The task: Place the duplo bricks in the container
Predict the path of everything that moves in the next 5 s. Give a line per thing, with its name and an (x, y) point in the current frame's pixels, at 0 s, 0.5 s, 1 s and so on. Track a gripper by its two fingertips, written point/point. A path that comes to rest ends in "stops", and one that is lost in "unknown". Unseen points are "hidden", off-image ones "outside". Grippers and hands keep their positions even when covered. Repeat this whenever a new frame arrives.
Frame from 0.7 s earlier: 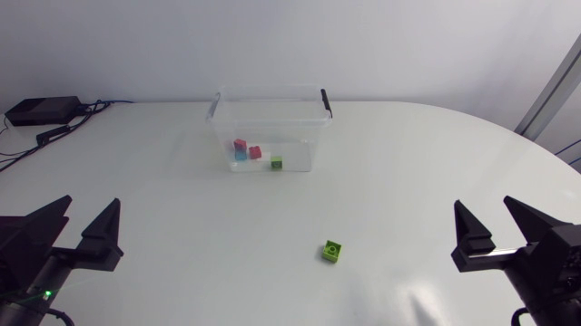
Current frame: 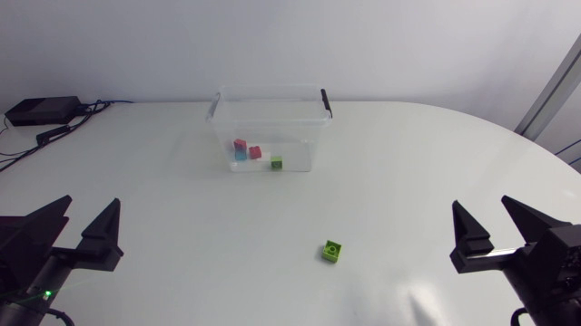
green duplo brick: (331, 252) (331, 252) hidden hidden hidden (337, 220) (338, 220) (336, 164) (333, 93) (256, 143) (254, 143)
robot's right gripper: (446, 206)/(497, 201) (421, 211)/(465, 198) (362, 261)/(389, 229) (334, 258)/(356, 230) (333, 225)/(359, 205) (333, 227)/(343, 223) (333, 226)/(342, 221) (332, 181)/(343, 177) (326, 93)/(338, 91) (307, 94)/(340, 86) (386, 97)/(435, 88)

